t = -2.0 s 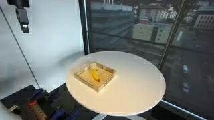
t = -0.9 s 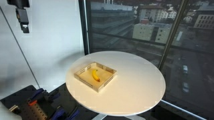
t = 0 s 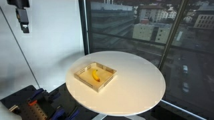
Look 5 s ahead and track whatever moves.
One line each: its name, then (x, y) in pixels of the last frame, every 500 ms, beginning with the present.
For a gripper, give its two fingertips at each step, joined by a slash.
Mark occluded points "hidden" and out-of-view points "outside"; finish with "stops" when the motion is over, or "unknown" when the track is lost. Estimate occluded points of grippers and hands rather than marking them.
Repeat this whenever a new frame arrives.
gripper: (26, 33)/(24, 31) (26, 33)/(24, 31) (26, 33)/(24, 31) (26, 33)/(24, 31) (26, 33)/(24, 31) (32, 32)/(30, 30) (41, 33)/(37, 30) (47, 32)/(44, 29) (54, 31)/(51, 29) (60, 31)/(56, 29) (65, 32)/(60, 30)

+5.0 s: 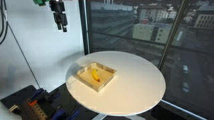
gripper: (65, 32)/(60, 30) (72, 33)/(67, 31) (77, 35)/(71, 32) (79, 38)/(74, 35) (82, 40)/(76, 37) (85, 38)/(77, 36) (86, 39)/(77, 37) (87, 40)/(77, 38) (88, 43)/(78, 42) (90, 45)/(81, 44) (90, 45)/(81, 44)

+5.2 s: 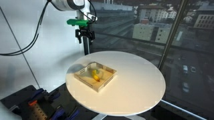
gripper: (90, 45)/(81, 44) (90, 45)/(81, 44) (90, 45)/(81, 44) (90, 45)/(81, 43) (93, 43)/(84, 42) (97, 42)/(88, 41) (99, 42)/(89, 42) (99, 42)/(88, 42) (99, 45)/(89, 45) (100, 49)/(90, 49) (103, 49)/(93, 49)

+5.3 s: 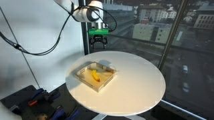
gripper: (104, 49)/(94, 49) (104, 49)/(94, 49) (104, 49)/(94, 49) (104, 49)/(94, 49) (103, 49)/(94, 49) (103, 49)/(94, 49) (104, 47)/(95, 48) (104, 46)/(95, 47) (104, 49)/(94, 49) (103, 52)/(94, 52) (103, 54)/(93, 54)

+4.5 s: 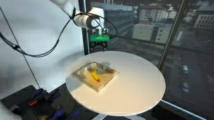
gripper: (103, 52)/(94, 52) (103, 54)/(93, 54) (103, 56)/(93, 57) (102, 59)/(93, 59) (102, 62)/(93, 62) stops

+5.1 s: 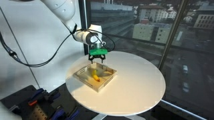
gripper: (102, 63)/(93, 64) (100, 64)/(91, 65) (100, 65)/(91, 67) (100, 66)/(92, 68) (101, 67)/(92, 69) (100, 68)/(91, 70) (99, 70)/(91, 72) (99, 71)/(91, 73) (99, 72)/(91, 74) (99, 72)/(91, 74) (98, 73)/(92, 75)

